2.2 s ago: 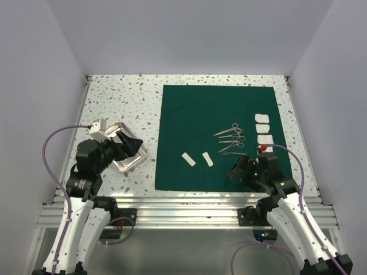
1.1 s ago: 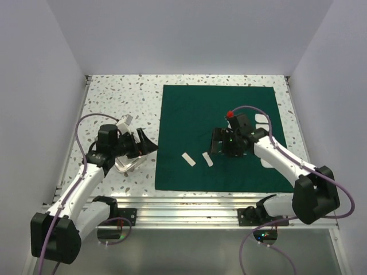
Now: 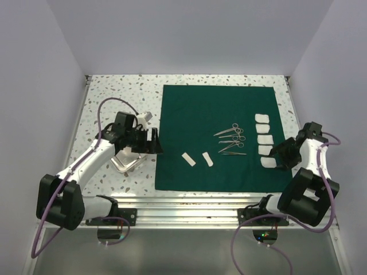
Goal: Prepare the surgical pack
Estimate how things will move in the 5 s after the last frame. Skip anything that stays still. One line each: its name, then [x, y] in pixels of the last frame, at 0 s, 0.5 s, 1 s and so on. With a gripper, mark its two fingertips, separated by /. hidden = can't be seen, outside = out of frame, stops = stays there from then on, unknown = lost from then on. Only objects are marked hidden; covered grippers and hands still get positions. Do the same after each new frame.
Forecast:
robot's left gripper: [149, 151]/[163, 152] [156, 155]/[169, 158] stops
robot's right gripper: [269, 157]/[275, 166] [270, 164]/[274, 171] [272, 162]/[276, 168] [272, 162]/[276, 168] [271, 164]/[275, 170] [272, 164]/[275, 169] [273, 166]/[275, 169] [275, 165]/[277, 168] [275, 164]/[277, 168] [276, 164]/[277, 165] [278, 160]/[279, 162]

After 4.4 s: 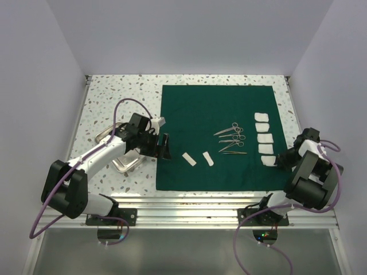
white gauze pad: [269, 161] [268, 160] [268, 160] [268, 159] [270, 155] [270, 150] [266, 144] [266, 143] [266, 141] [265, 141] [264, 144]
robot's right gripper: [275, 164]/[277, 166] [278, 161]/[278, 162] [276, 161]/[278, 164] [275, 161]/[275, 162] [282, 152]/[282, 152] [276, 144]/[276, 144] [273, 141]/[273, 141] [274, 139]/[274, 139] [273, 138]/[273, 138] [272, 136]/[272, 136] [269, 142]/[269, 142]

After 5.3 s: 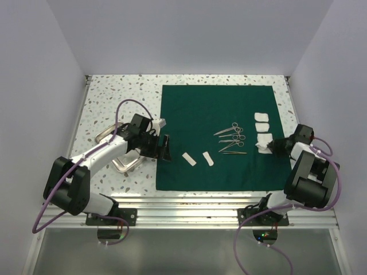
robot's right gripper: [268, 145]/[268, 146] [273, 143]/[274, 147] [264, 141]/[270, 146] [266, 137]/[272, 140] [261, 141]/[267, 143] [263, 141]/[270, 143] [264, 142]/[270, 144] [266, 143]/[268, 144] [270, 142]/[270, 142] [269, 142]/[272, 143] [270, 145]/[271, 145]

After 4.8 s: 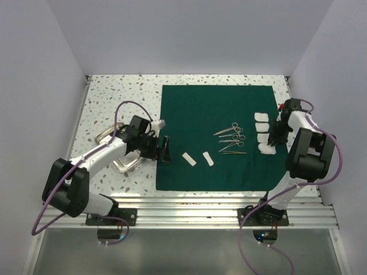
robot's right gripper: [268, 144]/[271, 145] [273, 146]/[273, 146] [273, 143]/[273, 143] [269, 144]/[269, 144] [269, 146]/[269, 146] [271, 147]/[271, 147] [273, 146]/[273, 146] [269, 146]/[276, 148] [268, 147]/[278, 149] [268, 147]/[276, 149] [268, 148]/[272, 149]

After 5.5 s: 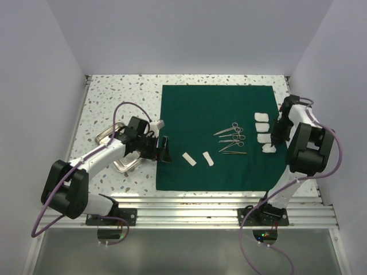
white gauze pad: [269, 148] [228, 150] [198, 161] [193, 164] [194, 163] [189, 161] [154, 147] [123, 134] [126, 136] stops
white gauze pad: [269, 148] [228, 150] [198, 161] [193, 165] [194, 163] [189, 162] [154, 148] [123, 134] [126, 136] stops
robot's left gripper: [157, 158]/[171, 160] [167, 143]/[178, 146] [178, 143]/[185, 148] [186, 154]/[193, 158] [188, 161]/[190, 164] [188, 162]/[188, 162] [160, 144]/[160, 144] [123, 131]/[123, 131] [125, 131]/[125, 131] [126, 137]/[126, 137] [124, 142]/[124, 142]
robot's right gripper: [272, 146]/[272, 146] [230, 139]/[231, 139] [196, 158]/[196, 158] [193, 159]/[193, 159] [192, 158]/[193, 158] [194, 155]/[196, 154] [206, 148]/[211, 147] [204, 150]/[208, 149] [204, 153]/[207, 152] stops

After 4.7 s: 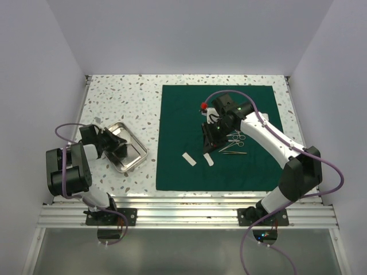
white gauze pad: [126, 138] [126, 138] [126, 138] [128, 141] [131, 146] [133, 148] stops
white gauze pad: [126, 138] [126, 138] [126, 138] [128, 141] [131, 146] [133, 148] stops
robot's left gripper: [125, 141]/[125, 141] [124, 140]/[124, 140] [120, 140]/[126, 132] [118, 148]/[127, 140] [135, 142]/[143, 137] [153, 140]/[161, 139] [157, 140]/[165, 139] stops
robot's right gripper: [204, 152]/[207, 152] [204, 152]/[207, 152] [202, 150]/[206, 149] [208, 132]/[212, 133] [249, 130]/[250, 131] [265, 128]/[271, 132] [269, 135]/[277, 137] [269, 137]/[276, 139] [267, 137]/[272, 138] [268, 137]/[270, 138] [272, 133]/[272, 133]

